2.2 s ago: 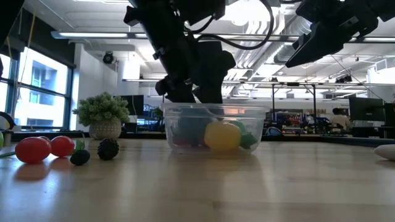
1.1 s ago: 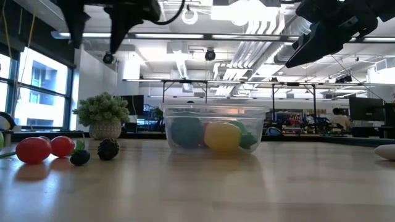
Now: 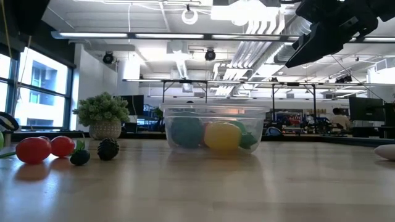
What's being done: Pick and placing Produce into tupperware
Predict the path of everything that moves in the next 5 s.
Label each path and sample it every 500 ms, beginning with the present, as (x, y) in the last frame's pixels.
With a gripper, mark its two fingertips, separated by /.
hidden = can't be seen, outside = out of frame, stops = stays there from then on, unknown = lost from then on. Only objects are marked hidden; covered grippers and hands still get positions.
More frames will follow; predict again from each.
green lime: (1, 141) (1, 141) (1, 141) hidden hidden hidden hidden hidden hidden (81, 50) (152, 53)
robot's left gripper: outside/(36, 18) outside/(24, 44) outside/(12, 82) outside/(15, 121) outside/(15, 134) outside/(8, 133) outside/(0, 133) outside outside/(11, 122) (58, 61)/(93, 52) (156, 45)/(181, 34)

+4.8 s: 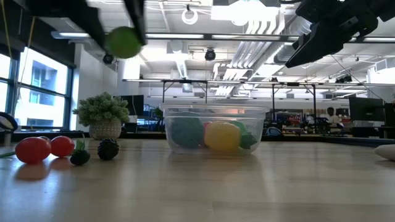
green lime: (123, 43) (196, 68) (213, 96) (214, 103) (215, 115) (216, 117) stops
robot's left gripper: (116, 44)/(144, 34) (189, 67)/(211, 57) (208, 92)/(228, 84) (210, 97)/(228, 91) (212, 106)/(229, 102) (208, 108)/(227, 104) (211, 95)/(230, 90) (161, 60)/(185, 54) (107, 32)/(143, 31) outside/(27, 22) outside

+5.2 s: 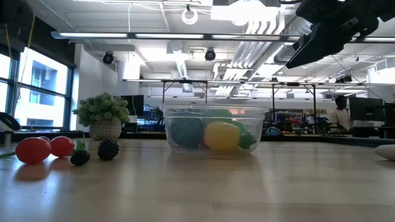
red strawberry: hidden hidden hidden hidden hidden hidden hidden hidden hidden (57, 42) (152, 53)
robot's left gripper: outside outside outside outside outside outside outside outside outside (44, 45)/(63, 41) (157, 44)/(171, 39)

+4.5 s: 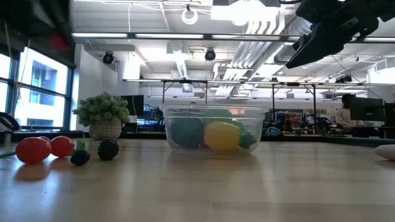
red strawberry: (57, 42) (159, 53) (196, 93) (198, 110) hidden hidden hidden hidden hidden hidden hidden
robot's left gripper: (53, 42)/(71, 38) (162, 47)/(175, 41) (198, 94)/(210, 89) (197, 103)/(208, 100) (196, 110)/(208, 107) (197, 110)/(209, 106) (197, 110)/(212, 105) (192, 91)/(210, 85) (115, 49)/(136, 50) (55, 29)/(91, 33) (15, 93)/(61, 90)

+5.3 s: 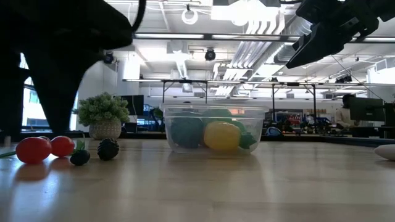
bright red cherry: (33, 150) (33, 150) (33, 150) (33, 150) (31, 151) (31, 151) (29, 151) (27, 150) (27, 150) (28, 128) (107, 85)
robot's left gripper: (26, 115)/(68, 111) (23, 129)/(62, 127) (23, 136)/(60, 134) (36, 135)/(65, 133) (39, 142)/(61, 142) (39, 143)/(60, 142) (34, 143)/(56, 143) (35, 144)/(49, 144) (34, 144)/(48, 144) (36, 134)/(51, 133) (122, 32)/(134, 27)

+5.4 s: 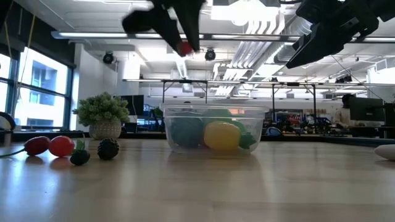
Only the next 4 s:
bright red cherry: (186, 47) (189, 86) (189, 104) (190, 128) (192, 143) stops
robot's left gripper: (187, 43)/(197, 38) (196, 92)/(206, 90) (188, 101)/(199, 99) (187, 101)/(203, 98) (162, 60)/(176, 58) (99, 37)/(119, 38) (34, 56)/(59, 62) (30, 85)/(55, 88) (20, 115)/(45, 116)

